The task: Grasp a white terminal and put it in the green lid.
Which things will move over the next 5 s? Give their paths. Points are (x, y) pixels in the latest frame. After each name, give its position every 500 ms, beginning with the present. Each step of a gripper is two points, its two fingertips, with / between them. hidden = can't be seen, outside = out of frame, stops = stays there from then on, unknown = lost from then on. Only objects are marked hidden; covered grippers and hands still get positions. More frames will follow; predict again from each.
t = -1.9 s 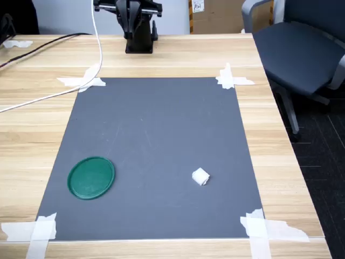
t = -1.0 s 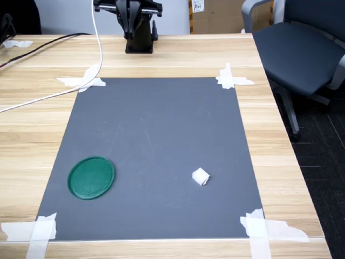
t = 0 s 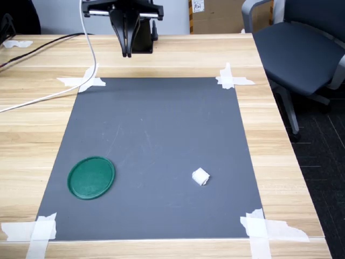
white terminal: (201, 176) (201, 176) (201, 176) (201, 176) (201, 176) (201, 176) (201, 176) (201, 176) (201, 176) (185, 168) (160, 155)
gripper: (129, 57)/(129, 57) (123, 56)/(123, 56) (174, 55)/(174, 55) (193, 63)/(193, 63) (198, 75)/(182, 83) (185, 99)/(155, 111) (205, 114)/(178, 134) (211, 142)/(188, 166) (208, 159)/(188, 183) (207, 165)/(191, 185) (204, 171)/(196, 181)

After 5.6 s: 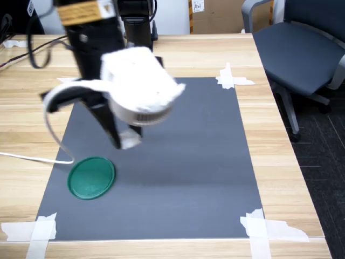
white terminal: (129, 139) (58, 118) (69, 128) hidden hidden hidden (95, 170) stops
gripper: (137, 137)/(119, 147) (70, 118)/(50, 124) (78, 126)/(59, 133) (93, 156)/(77, 163) (95, 161)/(80, 169) (104, 161)/(72, 177) (92, 167)/(74, 173) (62, 128)/(62, 128) (79, 23)/(78, 23) (102, 14)/(102, 14) (121, 18)/(121, 18)

